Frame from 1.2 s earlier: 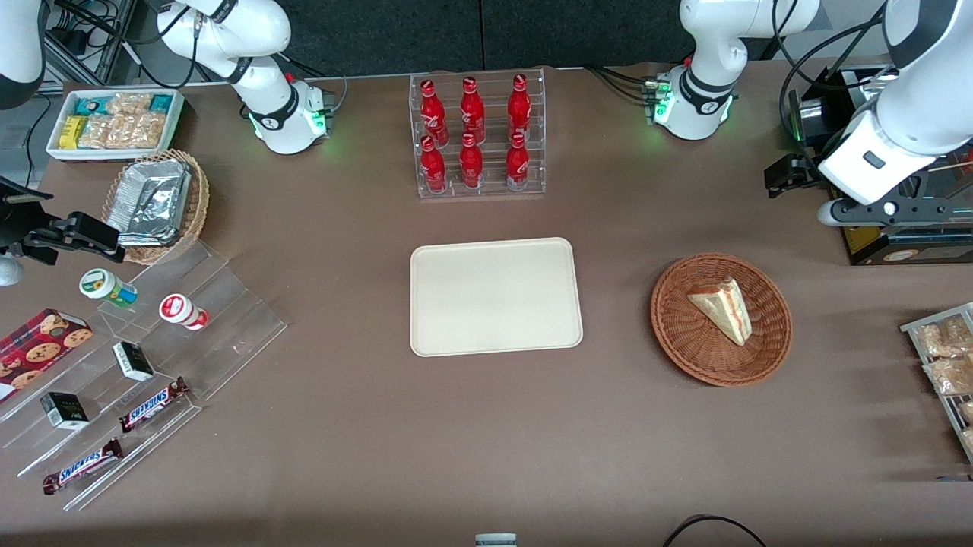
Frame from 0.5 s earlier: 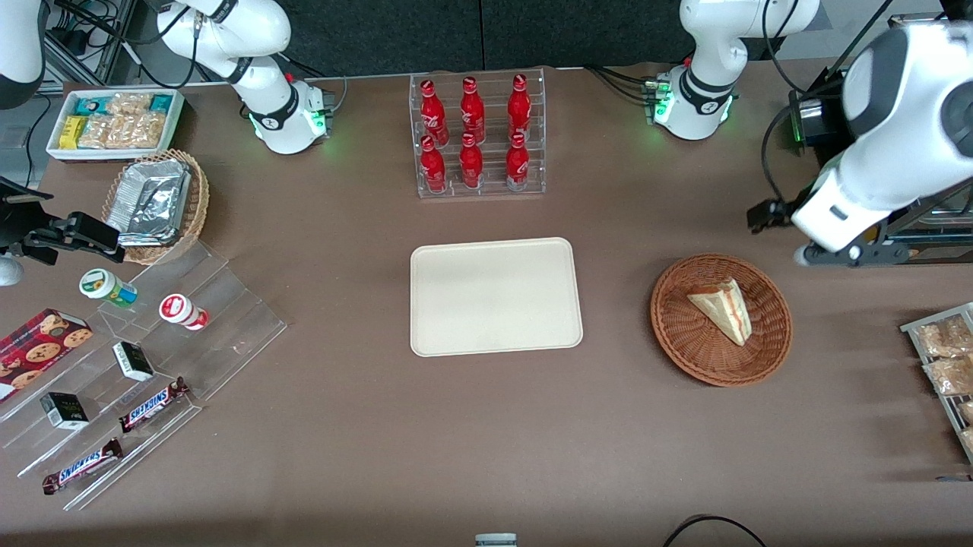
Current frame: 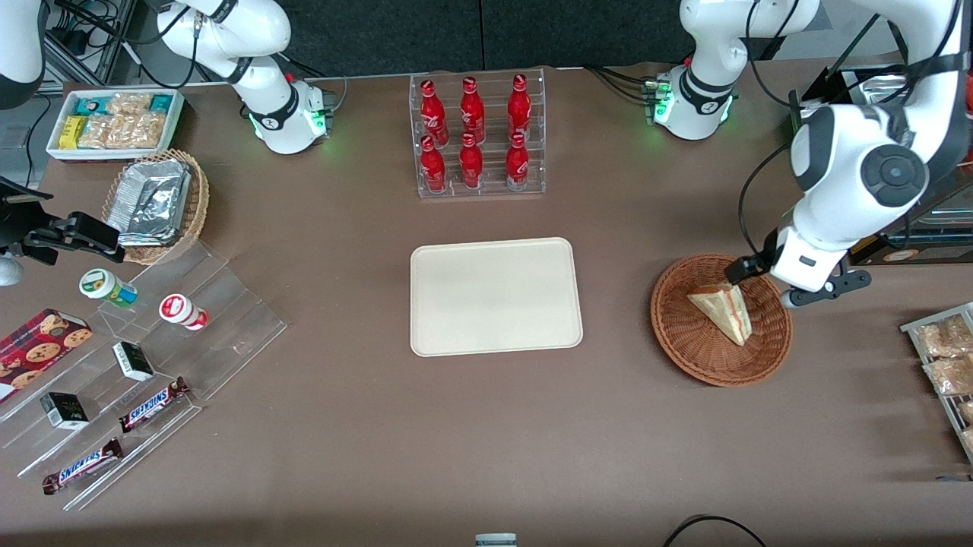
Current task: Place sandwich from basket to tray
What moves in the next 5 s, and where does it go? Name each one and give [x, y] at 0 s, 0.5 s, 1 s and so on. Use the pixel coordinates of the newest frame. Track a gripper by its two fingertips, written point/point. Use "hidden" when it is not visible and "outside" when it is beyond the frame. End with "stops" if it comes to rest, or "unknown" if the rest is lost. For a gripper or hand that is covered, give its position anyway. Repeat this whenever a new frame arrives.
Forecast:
triangular sandwich: [724, 310] [724, 310] [724, 310] [724, 310] [724, 310] [721, 305] [676, 306] [611, 308] [537, 310] [523, 305] [509, 301]
gripper: [734, 281]/[778, 267] [724, 302]/[758, 279] [729, 313]/[758, 288] [724, 313]/[752, 287] [716, 309]/[736, 288] [716, 298]/[724, 290] [694, 295]/[700, 291] [607, 289]/[614, 287] [536, 291]/[543, 291] [501, 284]/[508, 283] [493, 284]/[511, 282]

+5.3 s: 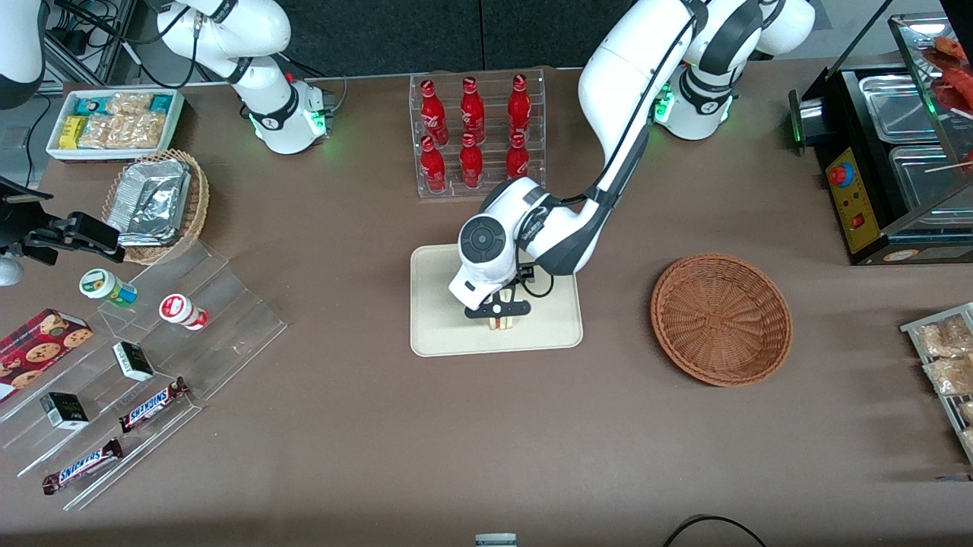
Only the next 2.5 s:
gripper: [485, 286]/[519, 283] [484, 291]/[524, 290] [536, 313]/[581, 310] [624, 326]/[673, 324] [685, 312]/[735, 311] [723, 274]/[774, 271]

